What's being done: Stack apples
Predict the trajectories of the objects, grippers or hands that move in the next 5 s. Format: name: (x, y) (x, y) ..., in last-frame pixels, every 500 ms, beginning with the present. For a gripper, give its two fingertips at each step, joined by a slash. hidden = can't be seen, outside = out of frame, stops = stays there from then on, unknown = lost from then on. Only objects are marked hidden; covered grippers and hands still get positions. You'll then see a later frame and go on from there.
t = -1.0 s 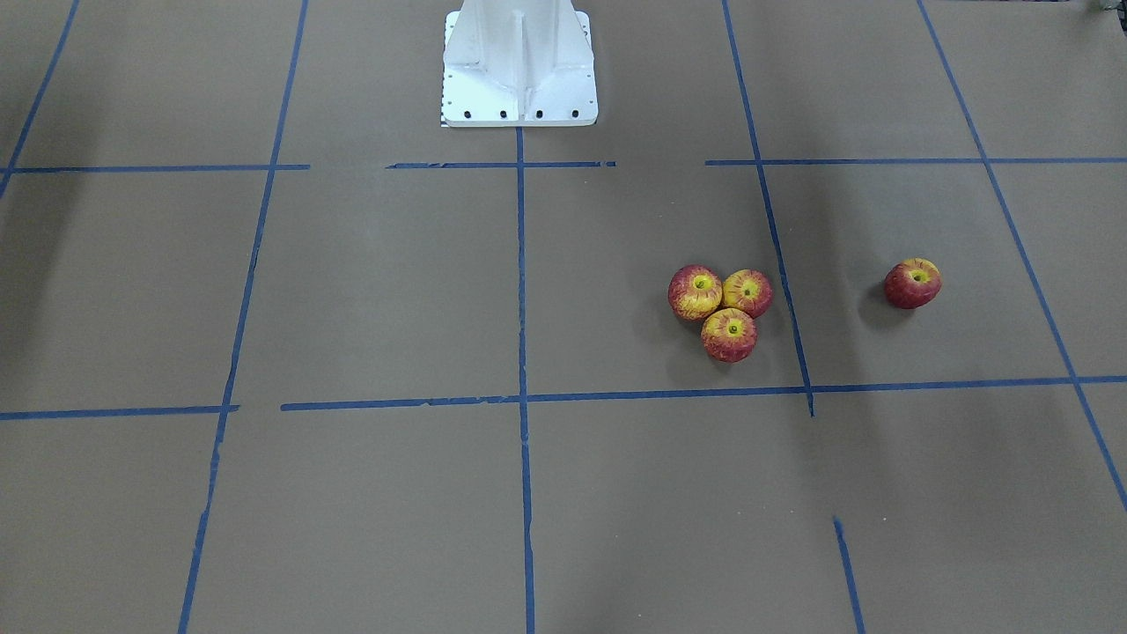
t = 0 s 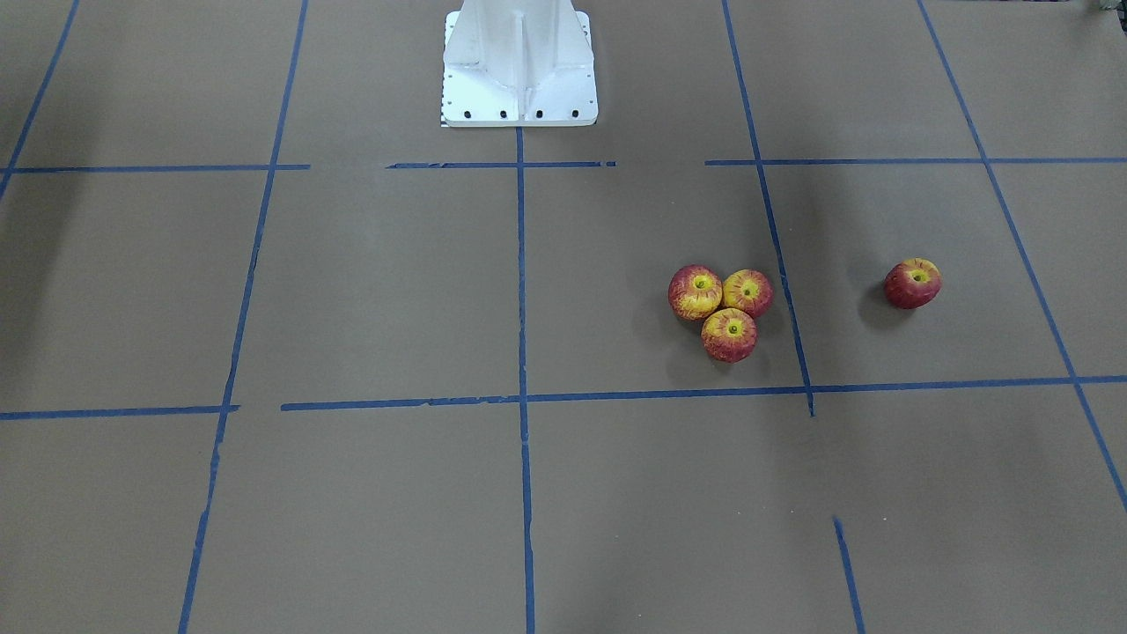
red apple: (910, 284) (910, 284) (910, 284) (910, 284) (910, 284) (910, 284) (906, 283) (886, 278) (852, 275) (781, 277) (751, 280)
robot's left gripper: outside outside/(1080, 250) (1026, 281)/(966, 285) (949, 286)/(892, 293) (944, 288)/(887, 296) (940, 282)/(883, 290) (929, 282)/(878, 288) (902, 278)/(856, 279) (835, 283)/(790, 285) (764, 280)/(720, 282) (748, 279)/(704, 282)

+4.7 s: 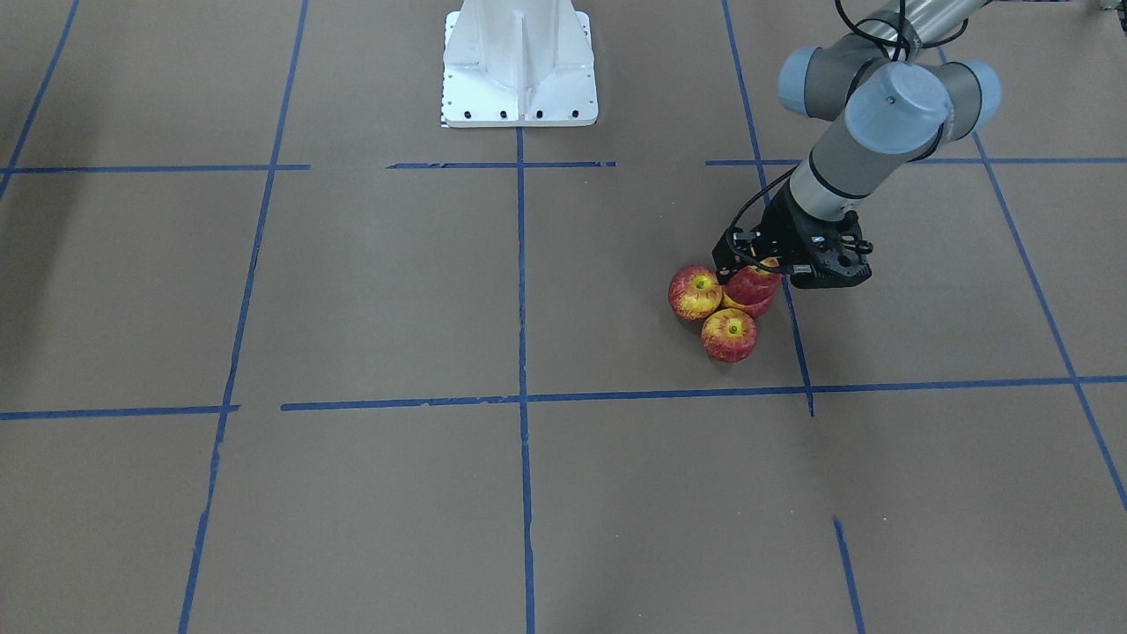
robot's left gripper: (757, 280)/(713, 282) (747, 278)/(702, 282) (751, 285)/(706, 289) (752, 286)/(707, 290) (760, 283)/(703, 289) (807, 270)/(743, 274) (981, 269)/(906, 267) outside outside outside outside

